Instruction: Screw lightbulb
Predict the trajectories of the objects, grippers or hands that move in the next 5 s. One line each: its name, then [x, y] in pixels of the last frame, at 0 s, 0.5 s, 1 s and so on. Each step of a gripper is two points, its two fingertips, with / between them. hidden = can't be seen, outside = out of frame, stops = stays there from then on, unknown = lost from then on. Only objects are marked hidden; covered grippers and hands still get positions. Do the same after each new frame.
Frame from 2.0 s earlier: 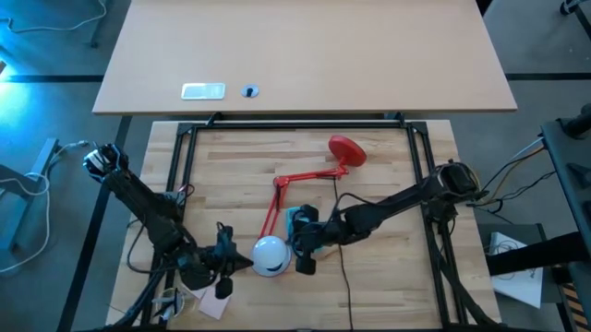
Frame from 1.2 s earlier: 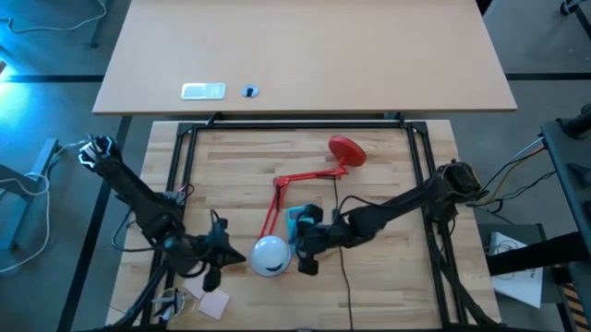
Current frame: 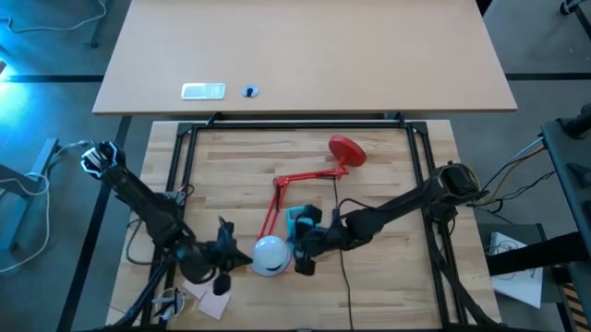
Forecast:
red desk lamp: [308, 184] [307, 184] [307, 184] [307, 184] [307, 184] [311, 183] [319, 181] stops
left gripper: [253, 260]/[252, 262] [244, 233]/[244, 235] [257, 262]/[256, 264] [250, 263]/[249, 265] [246, 264]/[245, 266] [252, 258]/[252, 260] [260, 255]/[260, 257] [266, 258]/[266, 260] [272, 262]/[272, 264] [269, 259]/[269, 261] [264, 257]/[264, 258]
right gripper: [286, 243]/[286, 241] [288, 262]/[288, 260] [284, 240]/[284, 238] [280, 245]/[280, 244] [274, 249]/[274, 247] [263, 244]/[263, 242] [263, 243]/[263, 241] [272, 241]/[272, 239] [288, 239]/[288, 238] [295, 245]/[295, 243] [295, 247]/[295, 245]

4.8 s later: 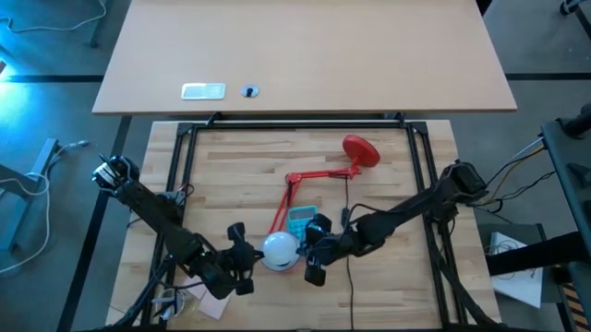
left gripper: [264, 254]/[264, 255] [265, 261]/[265, 263] [262, 254]/[262, 256] [263, 258]/[263, 260] [261, 254]/[261, 256] [258, 250]/[258, 252] [255, 249]/[255, 251] [253, 247]/[253, 249] [254, 244]/[254, 246] [251, 221]/[251, 223] [248, 198]/[248, 200]
right gripper: [295, 252]/[295, 250] [295, 240]/[295, 238] [296, 248]/[296, 246] [294, 244]/[294, 242] [295, 245]/[295, 243] [294, 245]/[294, 243] [289, 241]/[289, 239] [290, 239]/[290, 237] [290, 245]/[290, 243] [308, 227]/[308, 226] [337, 184]/[337, 182]

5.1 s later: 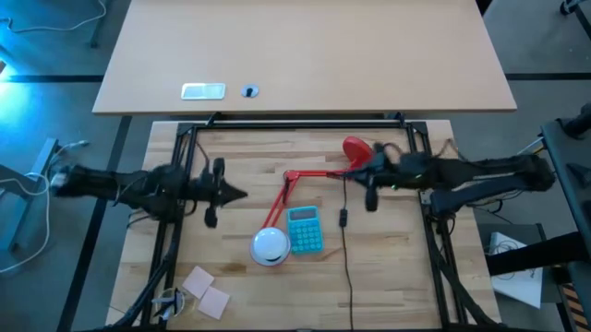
left gripper: [248, 194]/[248, 196] [251, 158]/[251, 160] [246, 145]/[246, 147] [238, 141]/[238, 143] [228, 151]/[228, 152] [234, 163]/[234, 164] [240, 169]/[240, 170] [235, 165]/[235, 167] [234, 169]/[234, 171] [242, 182]/[242, 184] [241, 182]/[241, 184]
right gripper: [343, 175]/[343, 173] [373, 170]/[373, 168] [370, 183]/[370, 181] [373, 177]/[373, 176] [378, 183]/[378, 181] [373, 192]/[373, 191] [370, 193]/[370, 191] stops

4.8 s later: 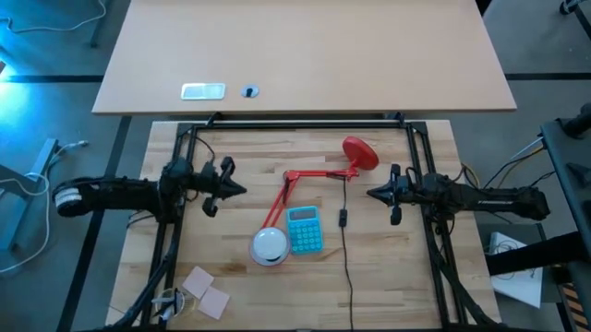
left gripper: [247, 190]/[247, 192] [232, 171]/[232, 173] [223, 165]/[223, 167] [225, 170]/[225, 172] [231, 177]/[231, 179] [232, 193]/[232, 195] [232, 196]/[232, 197] [233, 196]/[233, 198] [234, 205]/[234, 207] [239, 220]/[239, 221] [249, 222]/[249, 224]
right gripper: [367, 193]/[367, 191] [367, 193]/[367, 191] [367, 193]/[367, 191] [367, 193]/[367, 191] [367, 193]/[367, 191] [367, 193]/[367, 191] [367, 193]/[367, 191] [367, 193]/[367, 191] [372, 181]/[372, 179] [365, 186]/[365, 184] [332, 216]/[332, 215]

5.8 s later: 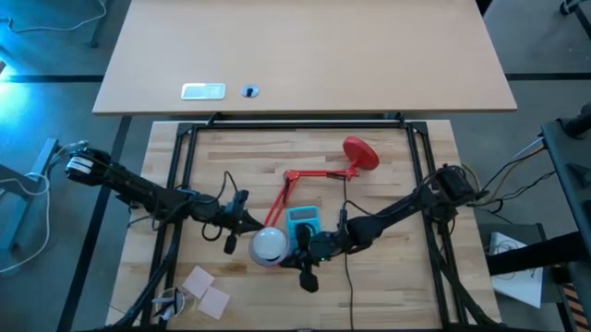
left gripper: [265, 226]/[264, 228] [256, 240]/[255, 243] [257, 240]/[256, 243] [264, 232]/[263, 234] [259, 244]/[258, 247] [264, 239]/[263, 241] [262, 238]/[261, 239] [263, 237]/[262, 239] [266, 231]/[265, 233] [266, 226]/[266, 228] [267, 231]/[266, 233]
right gripper: [279, 266]/[279, 264] [285, 252]/[285, 251] [286, 252]/[286, 250] [287, 258]/[287, 256] [295, 243]/[295, 242] [290, 257]/[290, 255] [293, 254]/[293, 252] [292, 256]/[292, 254] [290, 261]/[290, 259] stops

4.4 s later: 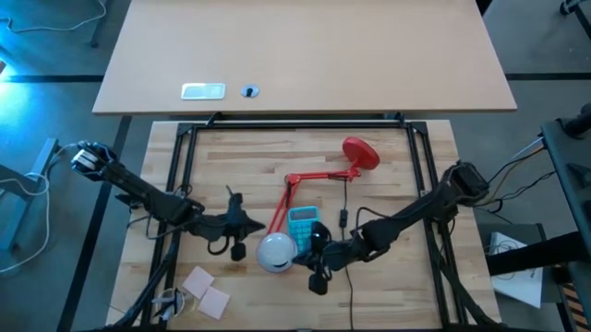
left gripper: [266, 225]/[266, 227] [267, 230]/[266, 232] [267, 235]/[267, 237] [261, 241]/[261, 243] [263, 237]/[263, 239] [267, 234]/[267, 236] [267, 236]/[266, 238] [266, 238]/[265, 239] [264, 241]/[263, 243] [261, 246]/[260, 247] [259, 250]/[258, 252]
right gripper: [292, 261]/[292, 259] [290, 264]/[290, 262] [288, 266]/[288, 265] [293, 257]/[293, 256] [290, 260]/[290, 258] [286, 265]/[286, 263] [288, 263]/[288, 262] [290, 262]/[290, 260] [292, 259]/[292, 257] [295, 255]/[295, 253] [298, 251]/[298, 249]

